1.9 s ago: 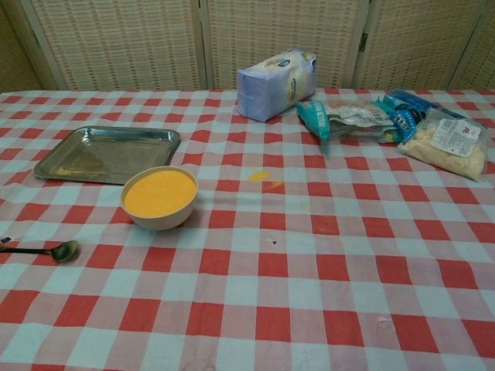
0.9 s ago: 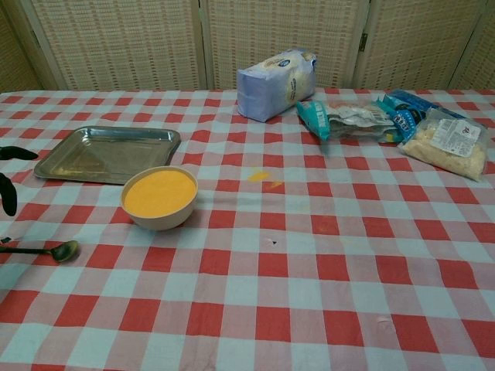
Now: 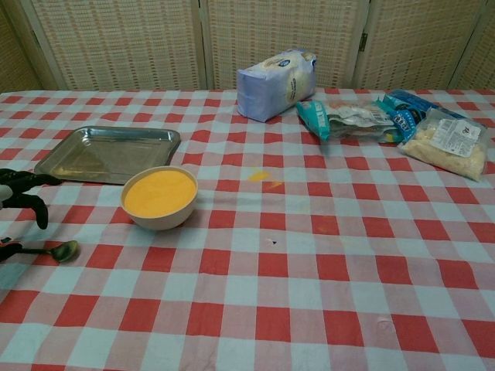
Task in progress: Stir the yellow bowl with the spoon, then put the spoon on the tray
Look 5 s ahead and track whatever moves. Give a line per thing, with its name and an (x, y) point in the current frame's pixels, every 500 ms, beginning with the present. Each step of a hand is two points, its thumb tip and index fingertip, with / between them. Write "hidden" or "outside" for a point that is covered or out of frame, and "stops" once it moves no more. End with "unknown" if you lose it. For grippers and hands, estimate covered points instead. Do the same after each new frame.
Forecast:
metal spoon: (40, 251) (40, 251) (40, 251) (40, 251) (38, 250) (30, 244) (33, 217) (57, 169) (124, 165) (147, 176) (149, 178)
five-fingered robot hand: (20, 247)/(43, 227) (32, 250)/(49, 233) (35, 251)/(47, 240) (35, 251)/(46, 242) (35, 251)/(42, 245) (29, 247)/(33, 243) (30, 219)/(34, 215) (55, 172)/(58, 168) (115, 166)/(118, 162) (135, 167)/(148, 148) (125, 162)/(142, 108)

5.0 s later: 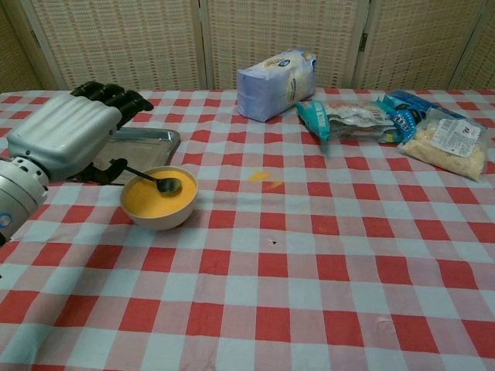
five-fingered robot hand: (125, 162)/(142, 108) (50, 160)/(80, 93) (74, 166)/(103, 145) (104, 146)/(118, 143) (116, 157)/(138, 148) (116, 162)/(132, 159) (111, 164)/(121, 163) (106, 165)/(114, 162) (103, 167)/(108, 166) (102, 168)/(112, 166) (111, 169)/(120, 169)

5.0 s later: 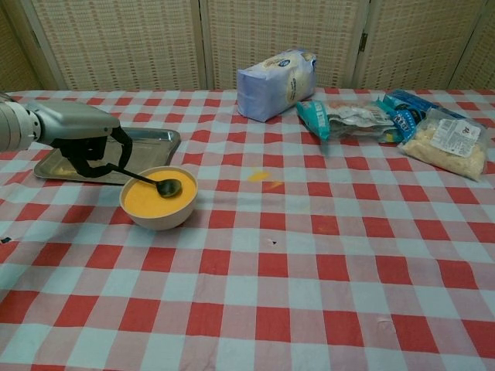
metal spoon: (148, 181) (147, 180) (144, 178) (142, 182) (141, 182) (141, 183) (141, 183) (140, 185) (135, 188) (131, 181) (125, 148)
five-fingered robot hand: (111, 169)/(120, 169) (112, 169)/(118, 169) (109, 170)/(113, 170) (105, 170)/(108, 170) (103, 169)/(118, 165) (97, 175)/(114, 170) (101, 175)/(112, 172) (102, 175)/(106, 174) (100, 175)/(104, 175) (94, 169)/(98, 169) (85, 139)/(90, 138)

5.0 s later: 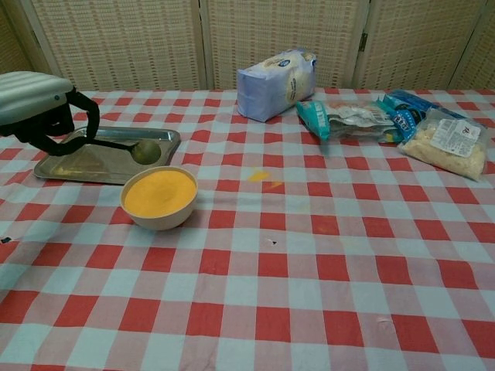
metal spoon: (125, 148) (121, 152) (123, 171) (131, 182) (139, 171) (135, 167) (132, 185) (138, 169) (142, 163) (140, 169) (139, 173)
five-fingered robot hand: (85, 139)/(90, 138) (77, 137)/(81, 136) (79, 153)/(84, 152) (88, 165)/(94, 162) (99, 154)/(104, 151) (95, 150)/(100, 147) (90, 166)/(96, 163) (99, 151)/(104, 148) (103, 145)/(108, 142) (101, 155)/(106, 152) (99, 160)/(104, 157)

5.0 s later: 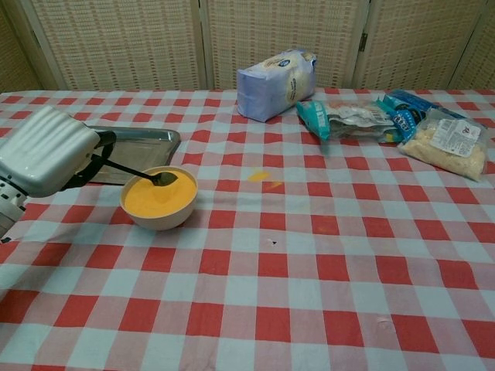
metal spoon: (139, 173) (126, 176) (129, 162) (127, 175) (117, 179) (119, 185) (128, 175) (131, 168) (127, 184) (125, 170) (120, 151)
five-fingered robot hand: (99, 160)/(104, 157) (84, 155)/(89, 152) (88, 143)/(93, 140) (87, 161)/(91, 158) (74, 159)/(79, 156) (74, 166)/(80, 163) (86, 157)/(92, 153) (88, 151)/(94, 148) (85, 168)/(91, 165) (83, 156)/(88, 152) (77, 142)/(82, 140)

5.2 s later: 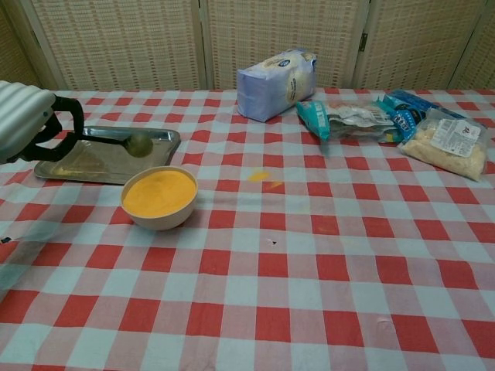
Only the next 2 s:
metal spoon: (117, 142) (129, 128) (130, 134) (125, 153) (124, 157)
five-fingered robot hand: (73, 137)/(78, 134) (88, 124)/(93, 122) (93, 132)/(97, 129) (97, 138)/(111, 105) (96, 137)/(115, 88)

